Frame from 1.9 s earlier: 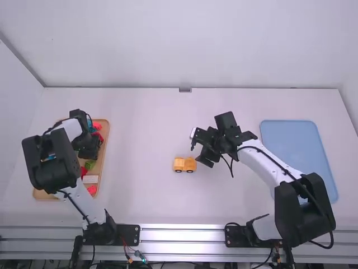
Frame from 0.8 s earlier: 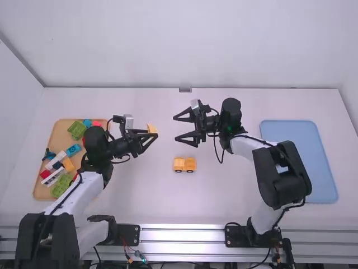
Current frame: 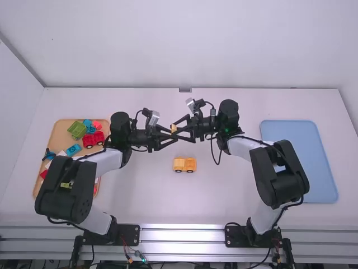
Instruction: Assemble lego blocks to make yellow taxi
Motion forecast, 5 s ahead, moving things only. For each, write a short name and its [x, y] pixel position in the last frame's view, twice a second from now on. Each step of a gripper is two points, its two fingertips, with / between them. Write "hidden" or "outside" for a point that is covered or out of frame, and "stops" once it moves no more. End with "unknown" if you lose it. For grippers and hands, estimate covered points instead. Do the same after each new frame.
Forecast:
small yellow lego brick: [173, 129] [174, 128] [172, 128] [188, 140] [203, 151] [209, 158] [209, 161] [209, 165] stops
robot's left gripper: [177, 135]/[177, 139] [177, 132]/[178, 136] [177, 129]/[178, 140] [173, 133]/[179, 143] [168, 131]/[176, 148] [170, 122]/[175, 146] [170, 123]/[175, 147] [170, 124]/[175, 147] stops
robot's right gripper: [173, 135]/[171, 127] [173, 132]/[172, 126] [171, 128]/[171, 125] [191, 119]/[194, 118] [201, 144]/[206, 142] [211, 157]/[216, 160] [214, 161]/[215, 166] [211, 165]/[212, 171] [210, 158]/[211, 173] [213, 154]/[217, 175] [210, 132]/[232, 133]

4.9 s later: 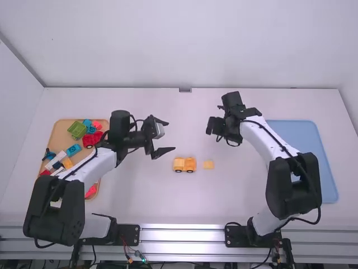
small yellow lego brick: [209, 165] [209, 165] [209, 165] [209, 165] [209, 165] [209, 166] [202, 164] [192, 160] [191, 163] stops
robot's left gripper: [169, 124]/[175, 147] [171, 136]/[173, 159] [175, 142]/[175, 165] [175, 143]/[175, 165] [175, 142]/[175, 165] [175, 142]/[175, 165] [182, 153]/[180, 175] [185, 155]/[184, 176] [188, 159]/[187, 174] [187, 162]/[186, 173] [187, 162]/[186, 173]
robot's right gripper: [208, 130]/[228, 138] [204, 152]/[211, 134] [207, 164]/[207, 143] [205, 171]/[205, 154] [208, 170]/[209, 159] [206, 167]/[207, 163] [204, 163]/[204, 157] [191, 163]/[191, 157] [189, 166]/[190, 161] [189, 167]/[190, 162] [187, 169]/[188, 155]

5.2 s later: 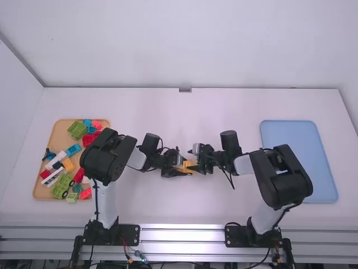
robot's left gripper: [187, 162]/[186, 174] [187, 162]/[186, 174] [186, 161]/[185, 172] [185, 158]/[184, 170] [187, 160]/[186, 171] [186, 151]/[187, 171] [133, 135]/[148, 144] [81, 161]/[100, 148] [72, 162]/[88, 153] [65, 165]/[77, 158] [66, 168]/[77, 161]
robot's right gripper: [187, 167]/[188, 152] [193, 162]/[193, 162] [189, 163]/[189, 163] [188, 160]/[188, 160] [200, 153]/[210, 134] [200, 154]/[210, 136] [200, 152]/[210, 133] [199, 145]/[210, 126] [199, 144]/[211, 126] [200, 142]/[213, 125] [200, 142]/[213, 124]

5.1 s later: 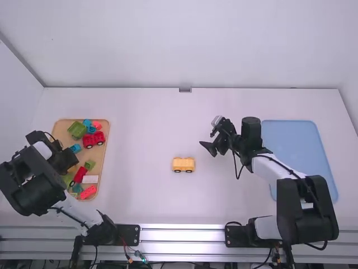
yellow curved lego roof piece: [70, 168] [70, 168] hidden hidden [158, 161] [158, 166] stops
robot's left gripper: [67, 169]/[78, 162] [67, 166]/[72, 162] [73, 157]/[77, 153] [134, 139]/[139, 142] [159, 157]/[159, 163] [160, 163]/[159, 169] [161, 153]/[159, 174] [161, 152]/[159, 173] [158, 155]/[159, 175] [159, 160]/[159, 166] [159, 161]/[159, 167]
robot's right gripper: [200, 142]/[213, 124] [200, 142]/[213, 124] [200, 141]/[213, 124] [200, 141]/[213, 124] [199, 143]/[210, 126] [198, 144]/[209, 126] [198, 145]/[209, 127] [198, 144]/[209, 126] [197, 150]/[205, 130] [197, 151]/[205, 131] [198, 161]/[204, 140]

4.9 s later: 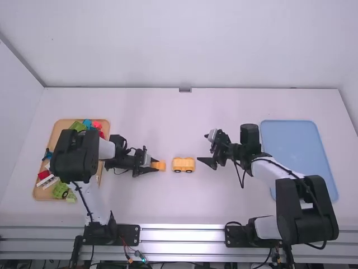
yellow lego car base with wheels: [183, 165] [183, 165] [183, 165] [183, 166] [183, 166] [184, 166] [185, 166] [185, 166] [184, 166] [190, 152] hidden
small yellow lego brick: [189, 162] [189, 162] [188, 162] [189, 163] [190, 164] [191, 164] [191, 164] [191, 164] [190, 164] [196, 151] hidden
yellow curved lego roof piece: [158, 166] [167, 161] [173, 158] [177, 160] [181, 162] [183, 163] [185, 163] [185, 163] [184, 163] [190, 148] hidden
robot's left gripper: [159, 163]/[159, 169] [167, 156]/[166, 162] [174, 155]/[173, 161] [176, 157]/[176, 163] [181, 159]/[181, 165] [184, 161]/[184, 166] [187, 161]/[187, 167] [187, 160]/[188, 170] [163, 141]/[170, 154] [137, 142]/[153, 150] [133, 130]/[151, 136]
robot's right gripper: [197, 158]/[204, 137] [192, 172]/[196, 149] [184, 172]/[185, 152] [183, 171]/[183, 158] [183, 172]/[184, 159] [184, 172]/[184, 159] [185, 171]/[186, 158] [184, 171]/[185, 159] [184, 171]/[184, 159] [188, 158]/[193, 147] [254, 134]/[269, 133]

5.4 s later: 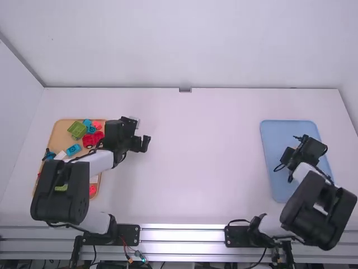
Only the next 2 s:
robot's left gripper: [131, 133]/[150, 138] [128, 126]/[150, 133] [120, 120]/[146, 128] [105, 137]/[124, 138] [113, 156]/[122, 156]
robot's right gripper: [289, 153]/[303, 159] [281, 155]/[303, 166] [263, 131]/[290, 135] [250, 133]/[270, 134] [253, 148]/[263, 148]

